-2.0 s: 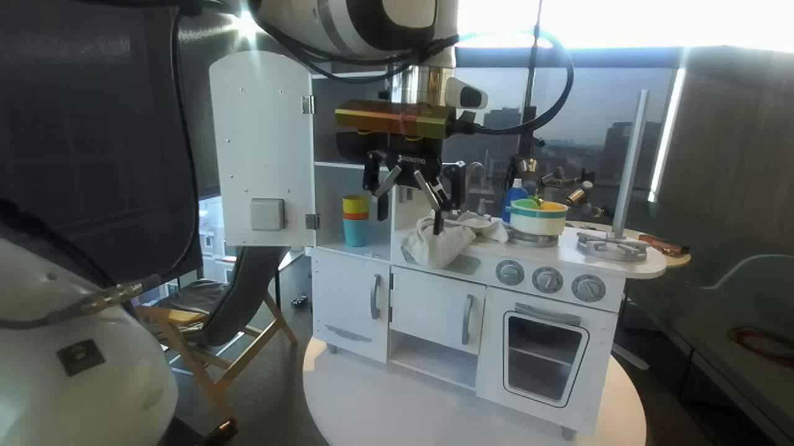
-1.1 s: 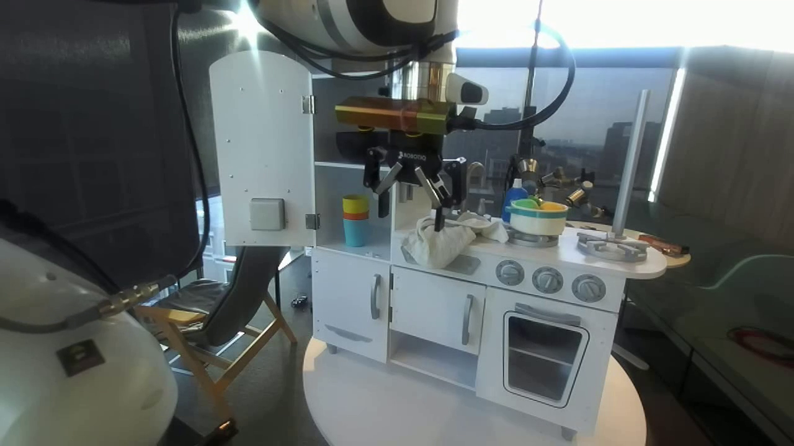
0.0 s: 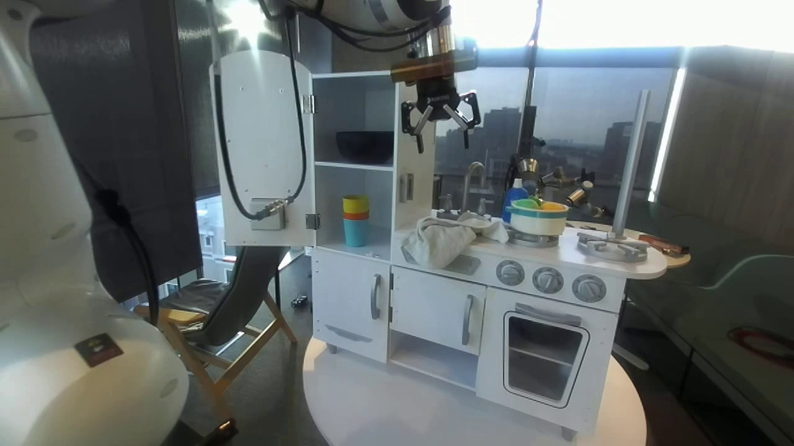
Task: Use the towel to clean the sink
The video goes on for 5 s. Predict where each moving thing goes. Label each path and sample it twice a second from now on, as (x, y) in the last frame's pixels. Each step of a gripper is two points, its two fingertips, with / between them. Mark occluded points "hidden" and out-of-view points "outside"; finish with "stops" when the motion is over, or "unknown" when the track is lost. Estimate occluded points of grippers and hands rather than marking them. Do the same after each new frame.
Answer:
white cloth towel: (448, 239) (448, 239) (448, 239) (448, 239) (449, 240) (453, 241) (455, 234) (458, 232) stops
gripper: (466, 148)/(424, 153) (470, 172)/(432, 175) (477, 210)/(440, 209) (471, 227)/(435, 224) (479, 237)/(444, 234) (475, 239)/(455, 238) (463, 226)/(457, 226) (464, 238)/(458, 237) (455, 245)/(450, 244) (470, 232)/(464, 232) (475, 240)/(469, 240)

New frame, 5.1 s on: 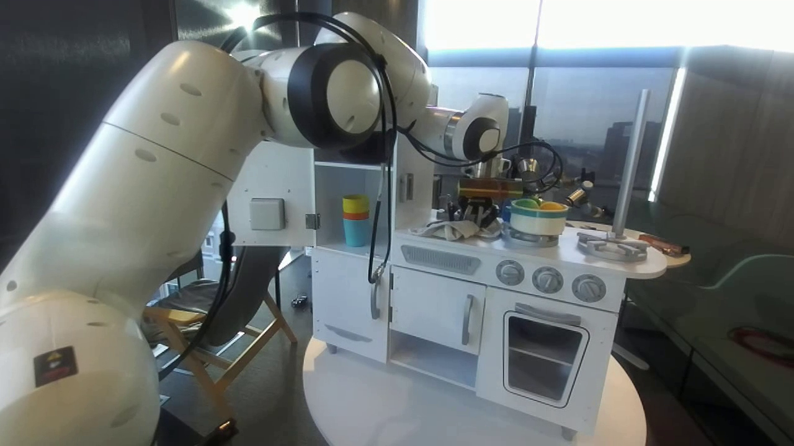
white cloth towel: (459, 229) (460, 229) (462, 228) (455, 228) (448, 228) (453, 226) (469, 216) (460, 182) (447, 205) (443, 260) (449, 294)
gripper: (473, 241)/(467, 241) (450, 242)/(444, 241) (477, 234)/(472, 235) (472, 243)/(466, 243) (459, 242)/(454, 242) (469, 237)/(463, 237) (483, 195)/(477, 196) (470, 150)/(463, 151) (467, 173)/(459, 173) (452, 242)/(445, 241) (457, 280)/(450, 277)

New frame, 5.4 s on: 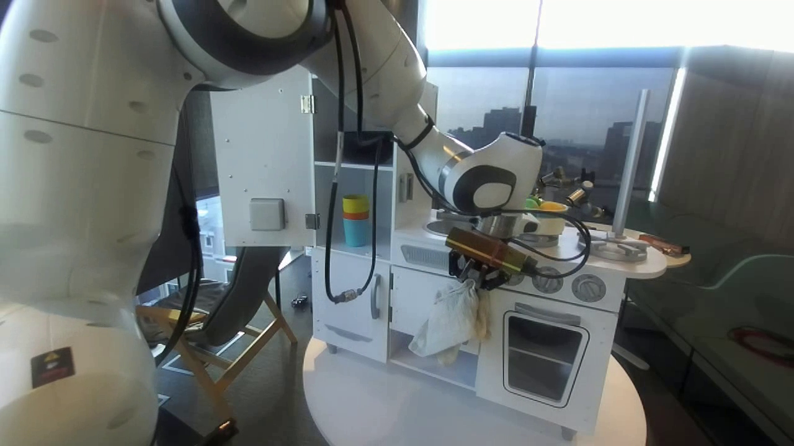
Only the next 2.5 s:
white cloth towel: (454, 321) (462, 337) (473, 354) (467, 368) (471, 406) (471, 425)
gripper: (473, 299)/(467, 296) (481, 313)/(475, 310) (490, 329)/(483, 325) (483, 340)/(477, 337) (480, 360)/(468, 352) (512, 367)/(476, 348)

